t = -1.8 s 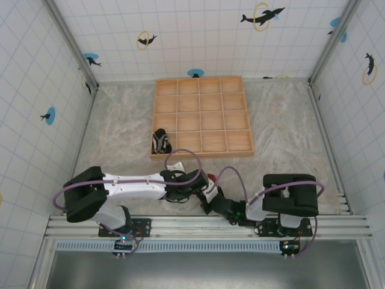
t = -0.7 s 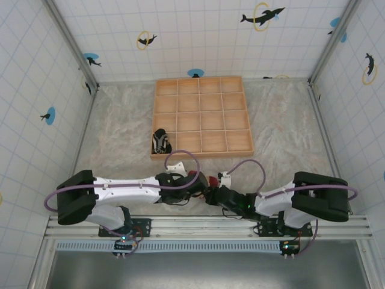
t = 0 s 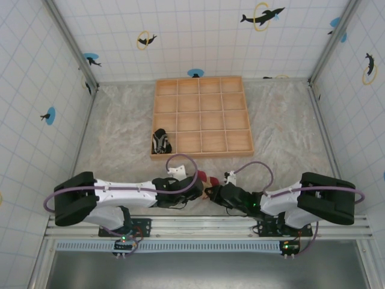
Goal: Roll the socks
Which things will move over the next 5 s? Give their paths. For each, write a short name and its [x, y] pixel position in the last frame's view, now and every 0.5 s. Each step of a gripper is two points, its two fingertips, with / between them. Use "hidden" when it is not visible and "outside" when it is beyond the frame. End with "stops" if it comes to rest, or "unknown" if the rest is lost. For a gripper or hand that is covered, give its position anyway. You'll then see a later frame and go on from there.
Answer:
robot's left gripper: [191, 189]/[200, 185] [199, 187]/[203, 185] [200, 184]/[201, 183] [194, 186]/[195, 185] [195, 186]/[196, 185] [195, 186]/[196, 185] [192, 185]/[193, 184] [189, 184]/[190, 183] [183, 187]/[196, 180] [187, 185]/[196, 180] [197, 188]/[207, 183]
robot's right gripper: [208, 192]/[209, 192] [210, 192]/[212, 193] [213, 192]/[222, 192] [209, 199]/[220, 188] [202, 204]/[211, 190] [197, 198]/[206, 185] [193, 193]/[201, 185] [194, 191]/[199, 187] [196, 189]/[198, 188] [204, 192]/[206, 192] [209, 193]/[211, 194]

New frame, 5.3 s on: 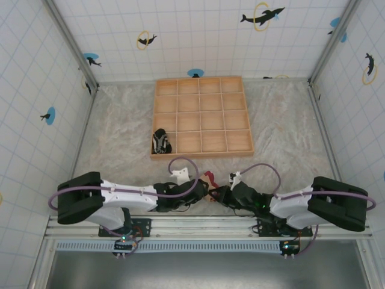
beige and red socks: [208, 185] [209, 185] [211, 185] [215, 184] [218, 183] [219, 183] [219, 182] [218, 175] [203, 157] [189, 142] [186, 139]
robot's left gripper: [197, 189]/[207, 184] [201, 190]/[211, 185] [207, 188]/[211, 186] [211, 184]/[213, 183] [213, 183]/[215, 183] [213, 183]/[215, 183] [208, 185]/[219, 183] [200, 175]/[218, 171] [173, 156]/[191, 147] [158, 148]/[176, 139] [156, 148]/[174, 139]
robot's right gripper: [211, 192]/[213, 193] [211, 192]/[213, 193] [214, 192]/[216, 193] [223, 187]/[232, 192] [219, 186]/[228, 190] [217, 189]/[223, 192] [220, 190]/[221, 191] [222, 186]/[224, 186] [205, 163]/[207, 163] [187, 143]/[189, 144] [186, 147]/[187, 148]

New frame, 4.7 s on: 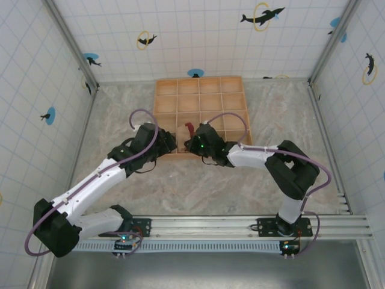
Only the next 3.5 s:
robot's left gripper: [156, 148]/[174, 139] [156, 148]/[174, 139] [155, 150]/[173, 141] [153, 149]/[172, 141] [128, 138]/[148, 132] [113, 161]/[133, 156] [113, 155]/[132, 150] [110, 153]/[129, 147]
robot's right gripper: [186, 143]/[188, 144] [185, 148]/[187, 149] [184, 148]/[186, 149] [180, 144]/[189, 148] [187, 129]/[206, 132] [253, 140]/[275, 143] [283, 149]/[304, 159] [271, 141]/[293, 145]

